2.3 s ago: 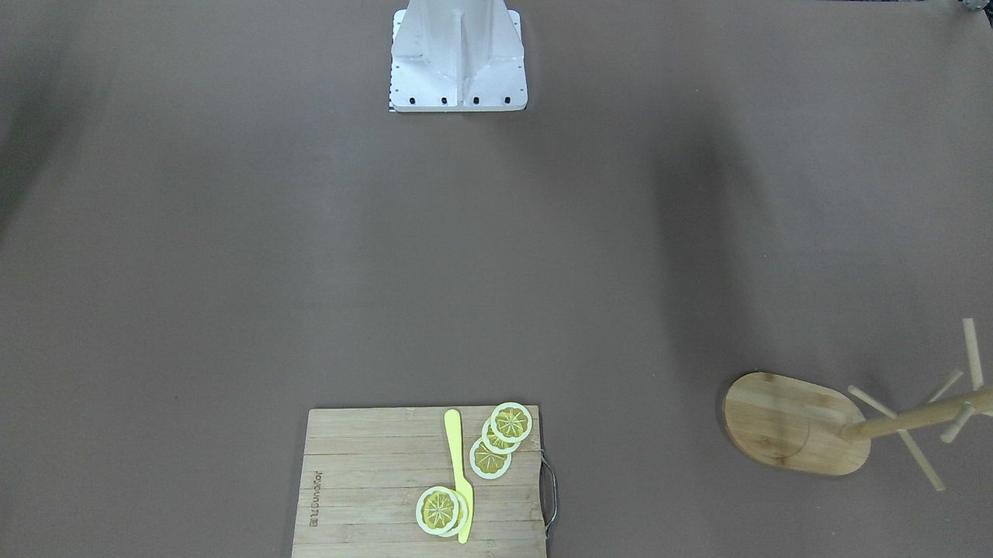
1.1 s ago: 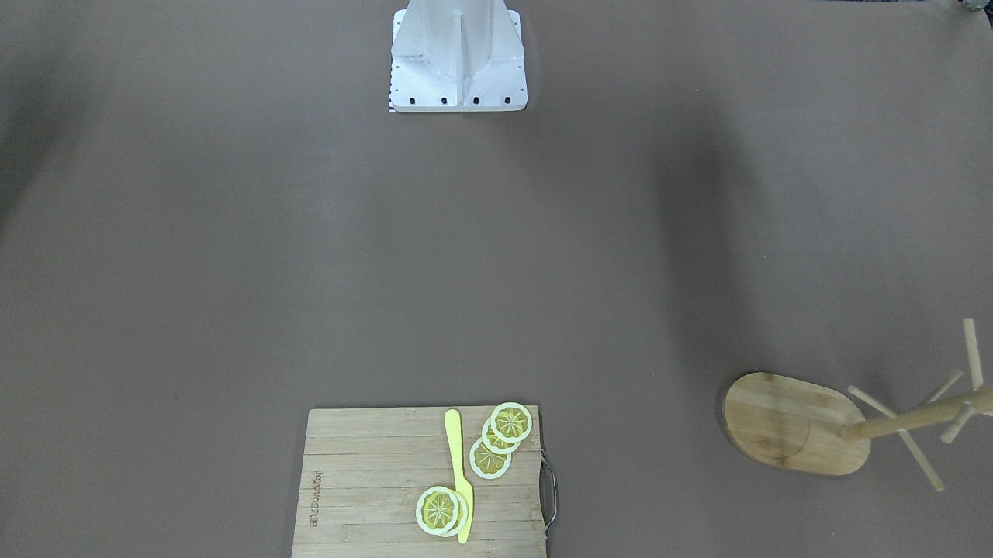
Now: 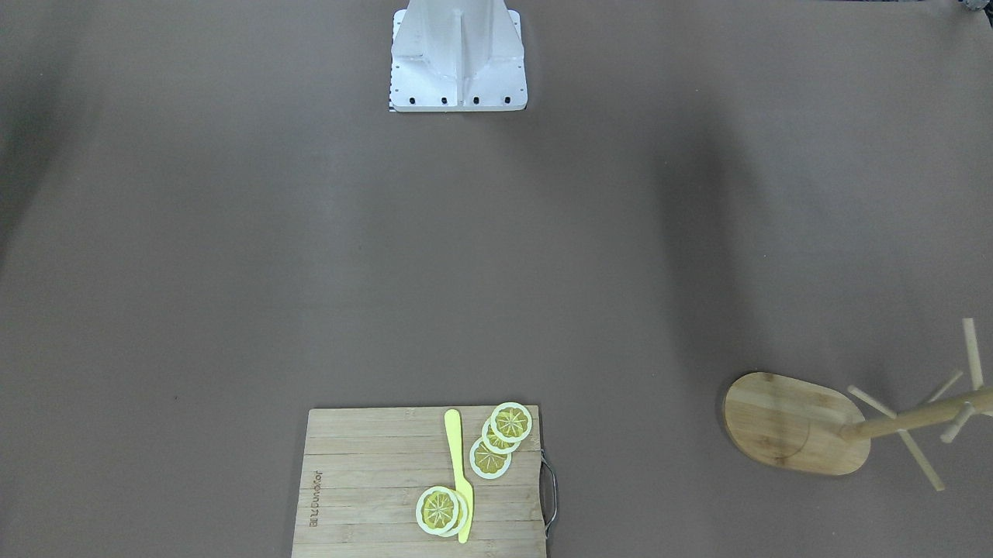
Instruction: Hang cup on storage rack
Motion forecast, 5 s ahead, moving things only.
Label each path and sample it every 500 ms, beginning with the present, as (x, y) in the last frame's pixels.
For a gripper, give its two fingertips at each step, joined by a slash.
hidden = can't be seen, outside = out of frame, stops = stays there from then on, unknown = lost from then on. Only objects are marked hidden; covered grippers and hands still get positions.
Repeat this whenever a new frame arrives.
blue mug: hidden hidden hidden hidden (417, 281) (439, 276) (468, 270) stops
robot's left gripper: outside outside outside outside outside outside outside outside outside outside/(954, 159) (760, 224)/(706, 179)
robot's right gripper: outside outside outside (175, 360)/(172, 362) (359, 294)/(356, 295) (431, 275)/(428, 276) (445, 271)/(443, 273) (455, 264)/(439, 275) (464, 257)/(416, 287) (421, 273)/(362, 307) (370, 295)/(308, 328)

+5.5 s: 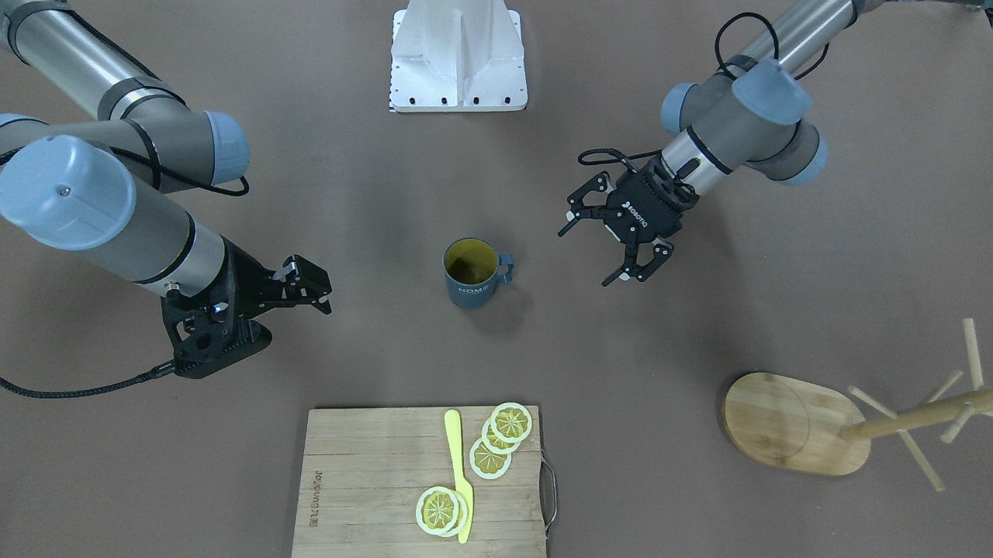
blue mug: (473, 273) (473, 273) (473, 273) (473, 273) (469, 275) (468, 282) (496, 305) (600, 315) (720, 323) (795, 353) (871, 382)
robot's left gripper: (603, 281)/(563, 236) (559, 274)/(527, 229) (523, 270)/(491, 225) (519, 276)/(489, 233) (501, 269)/(487, 250) (487, 260)/(479, 250) (515, 274)/(505, 263) (616, 311)/(606, 300) (722, 280)/(729, 267) (837, 309)/(854, 302) (861, 332)/(880, 326)

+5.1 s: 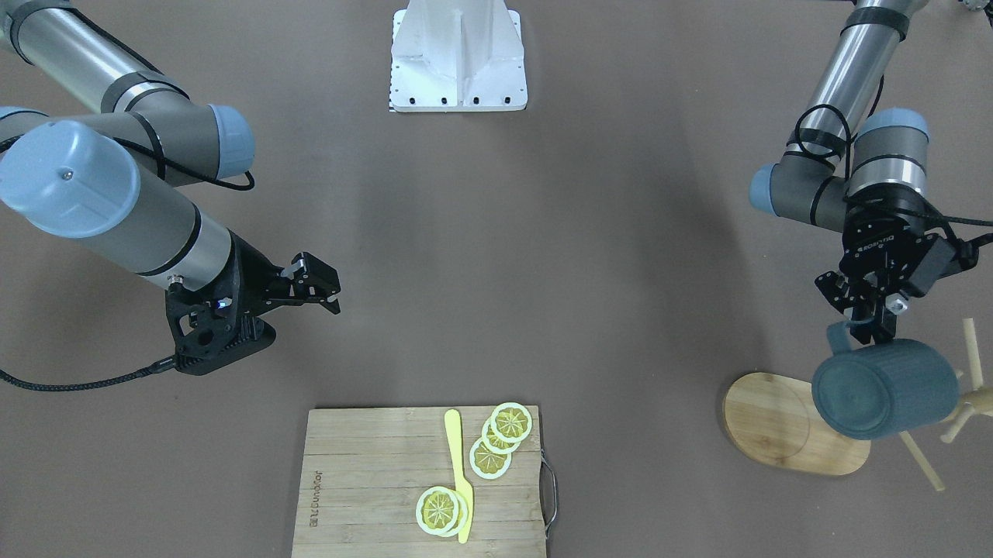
blue mug: (884, 387) (896, 400) (909, 412) (925, 422) (931, 429) (931, 432) stops
robot's left gripper: (862, 338)/(881, 333) (870, 354)/(889, 350) (890, 366)/(909, 363) (905, 376)/(925, 373) (910, 377)/(929, 374) (911, 377)/(930, 374) (907, 375)/(930, 372) (884, 365)/(961, 357) (883, 347)/(971, 334) (890, 315)/(983, 295) (908, 268)/outside

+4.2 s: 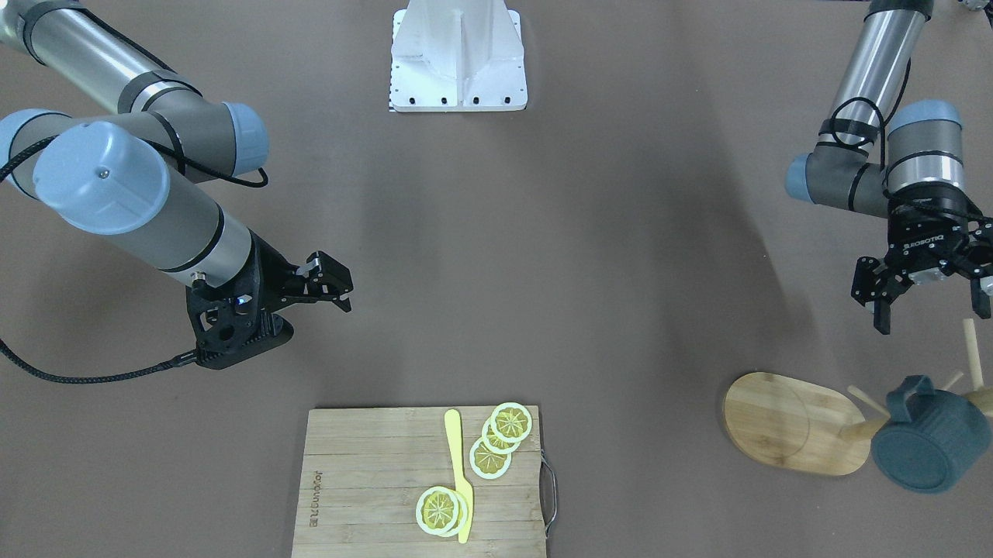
robot's left gripper: (886, 331)/(976, 315) (895, 299)/(991, 275) (925, 237)/outside outside outside outside outside outside outside outside outside
robot's right gripper: (347, 307)/(286, 333) (344, 308)/(282, 334) (323, 315)/(261, 339) (291, 325)/(228, 345) (214, 348)/(149, 361) (55, 357)/outside outside outside outside outside outside

